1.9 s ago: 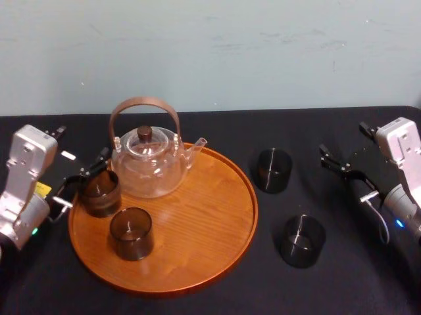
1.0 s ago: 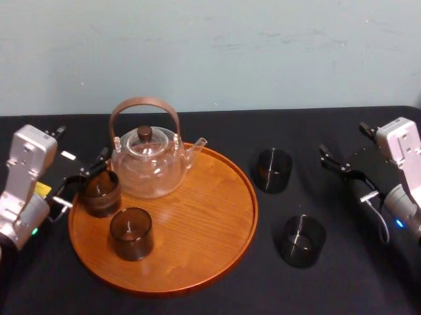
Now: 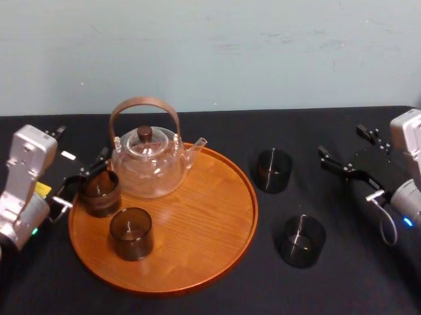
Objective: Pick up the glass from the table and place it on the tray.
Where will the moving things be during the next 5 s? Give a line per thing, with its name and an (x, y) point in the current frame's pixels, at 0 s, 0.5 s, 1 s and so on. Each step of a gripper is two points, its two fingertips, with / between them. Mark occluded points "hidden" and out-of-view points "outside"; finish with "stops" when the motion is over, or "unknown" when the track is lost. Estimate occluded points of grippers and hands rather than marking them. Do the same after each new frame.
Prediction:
robot's right gripper: (322, 147)/(358, 128) (330, 160)/(364, 141) (341, 191)/(372, 167) (341, 226)/(366, 195) (329, 246)/(350, 212) (316, 253)/(336, 219) (304, 256)/(322, 222) (297, 254)/(316, 221) (289, 247)/(308, 215) (287, 245)/(305, 214) (287, 243)/(304, 215)

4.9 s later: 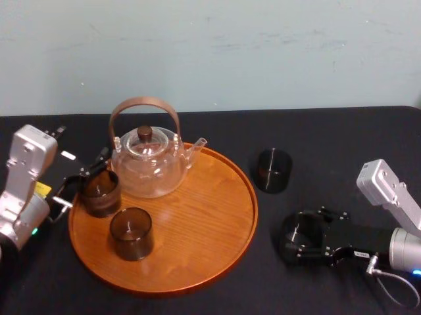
smoky glass cup: (301, 238) (302, 236) (295, 206) (267, 205) (238, 204) (209, 203) (209, 212) (208, 221) (208, 230) stops
robot's right gripper: (287, 243)/(304, 215) (288, 242)/(305, 213) (283, 213)/(300, 184) (247, 191)/(263, 159) (212, 193)/(226, 160) (197, 212)/(209, 179) (196, 226)/(207, 193) (195, 233)/(206, 200) (197, 238)/(207, 205) stops

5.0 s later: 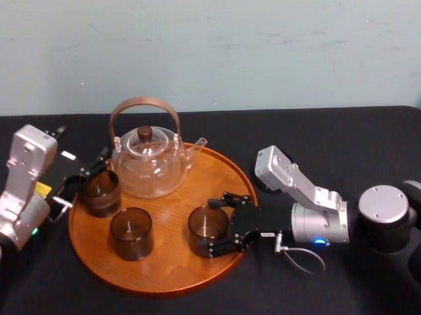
robot's right gripper: (197, 240)/(208, 203) (210, 240)/(221, 204) (243, 240)/(255, 204) (273, 218)/(289, 185) (287, 190)/(310, 166) (283, 182)/(307, 161) (279, 177)/(304, 160) (271, 177)/(296, 159) (265, 174)/(290, 156) (258, 172)/(282, 154) (258, 172)/(282, 154)

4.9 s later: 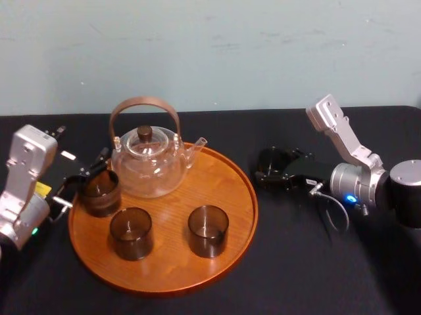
smoky glass cup: (274, 169) (276, 164) (279, 159) (272, 144) (254, 138) (229, 153) (219, 164) (216, 172) (216, 178) (217, 180) (215, 182)
robot's right gripper: (257, 173)/(282, 154) (259, 172)/(281, 155) (263, 166)/(285, 148) (265, 141)/(288, 121) (239, 141)/(260, 118) (215, 159)/(232, 133) (203, 169)/(219, 144) (202, 177)/(218, 153) (203, 185)/(218, 161) stops

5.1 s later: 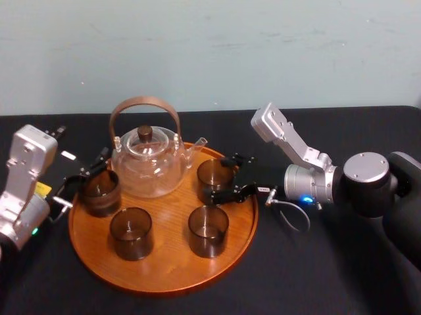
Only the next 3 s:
robot's right gripper: (203, 188)/(220, 161) (205, 189)/(223, 162) (230, 190)/(247, 162) (260, 177)/(280, 148) (300, 152)/(329, 131) (320, 154)/(353, 139) (318, 156)/(351, 141)

